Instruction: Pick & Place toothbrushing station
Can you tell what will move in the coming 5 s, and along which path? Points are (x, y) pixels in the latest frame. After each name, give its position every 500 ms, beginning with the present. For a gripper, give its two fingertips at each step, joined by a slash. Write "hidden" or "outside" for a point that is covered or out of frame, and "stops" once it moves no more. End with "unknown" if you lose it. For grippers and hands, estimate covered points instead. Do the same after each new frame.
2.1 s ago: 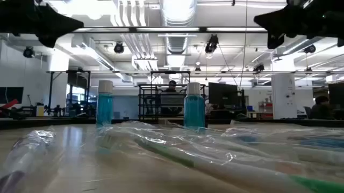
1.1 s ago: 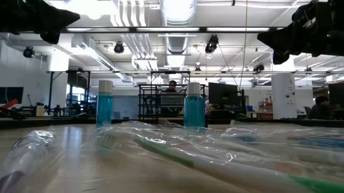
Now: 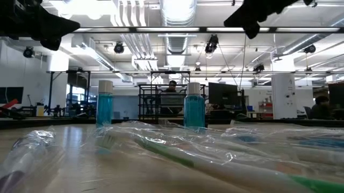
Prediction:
blue mouthwash bottle: (194, 108) (194, 108) (194, 108) (194, 108) (194, 108) (194, 108) (194, 108) (194, 108) (194, 108) (182, 44) (206, 3)
robot's right gripper: (223, 25)/(223, 26) (206, 26)/(205, 31) (200, 38)/(200, 45) (194, 58)/(194, 63) (192, 77)/(191, 80) (187, 81)/(188, 84) (192, 87)/(193, 89) (190, 89)/(191, 91) (191, 88)/(191, 89) (183, 15)/(182, 20) outside

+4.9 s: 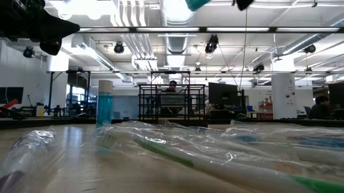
blue mouthwash bottle: (198, 2) (239, 11) (234, 13) (207, 24) (187, 45) (167, 67) (165, 78) (164, 91) (163, 99) stops
robot's right gripper: outside (260, 4)/(257, 9) outside (205, 12)/(205, 14) (175, 41)/(175, 42) (167, 51)/(167, 53) (163, 59)/(163, 61) (163, 75)/(162, 76) (162, 85)/(162, 86) stops

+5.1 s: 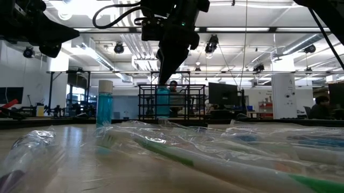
blue mouthwash bottle: (162, 99) (166, 100) (167, 103) (166, 106) (163, 106) (160, 106) stops
robot's left gripper: (77, 37)/(77, 37) (77, 37)/(77, 37) (77, 38)/(77, 37) (77, 38)/(77, 37) (77, 38)/(77, 37) (77, 38)/(77, 37) (76, 43)/(76, 43) (76, 45)/(76, 44) (77, 46)/(77, 46) (78, 44)/(78, 44) (80, 41)/(80, 41)
robot's right gripper: (162, 85)/(161, 86) (167, 84)/(166, 85) (166, 88)/(164, 89) (165, 91)/(163, 91) (163, 86)/(162, 87) (163, 80)/(161, 82) (167, 27)/(167, 32) (203, 28)/(202, 32) (232, 19)/(232, 19) (256, 17)/(255, 17) (260, 24)/(260, 24)

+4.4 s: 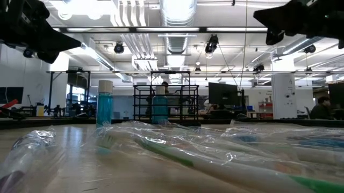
robot's left gripper: (78, 46)/(78, 46) (79, 41)/(79, 41) (97, 25)/(97, 25) (109, 18)/(100, 17) (124, 44)/(97, 46) (121, 69)/(94, 72) (122, 76)/(95, 80) (123, 77)/(100, 81) (114, 89)/(93, 91) (120, 84)/(100, 86) (116, 85)/(104, 86)
robot's right gripper: (254, 15)/(254, 15) (260, 25)/(259, 25) (260, 22)/(260, 22) (259, 24)/(259, 25) (259, 26)/(259, 26) stops

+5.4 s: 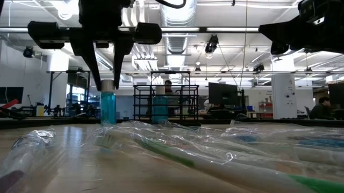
blue mouthwash bottle: (109, 106) (104, 47) (101, 48) (98, 50) (95, 52) (133, 26) (162, 46) (170, 71) (172, 78) (170, 91) (172, 102)
robot's left gripper: (116, 82)/(104, 83) (111, 24)/(99, 21) (97, 18)/(89, 13) (83, 36)/(76, 31) (88, 38)/(82, 34) (126, 15)/(123, 12) (160, 31)/(157, 29) (164, 57)/(162, 56) (168, 61)/(166, 60) (169, 74)/(166, 73) (172, 84)/(169, 84)

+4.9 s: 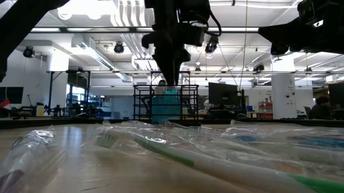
blue mouthwash bottle: (172, 101) (172, 105) (173, 106) (175, 106) stops
robot's left gripper: (171, 82)/(169, 82) (171, 89)/(169, 89) (176, 89)/(171, 89) (177, 89)/(171, 88) (179, 84)/(173, 83) (178, 83)/(171, 83) (177, 83)/(169, 84) (176, 75)/(168, 77) (149, 21)/(140, 14) (102, 22)/(102, 21) (87, 38)/(87, 38)

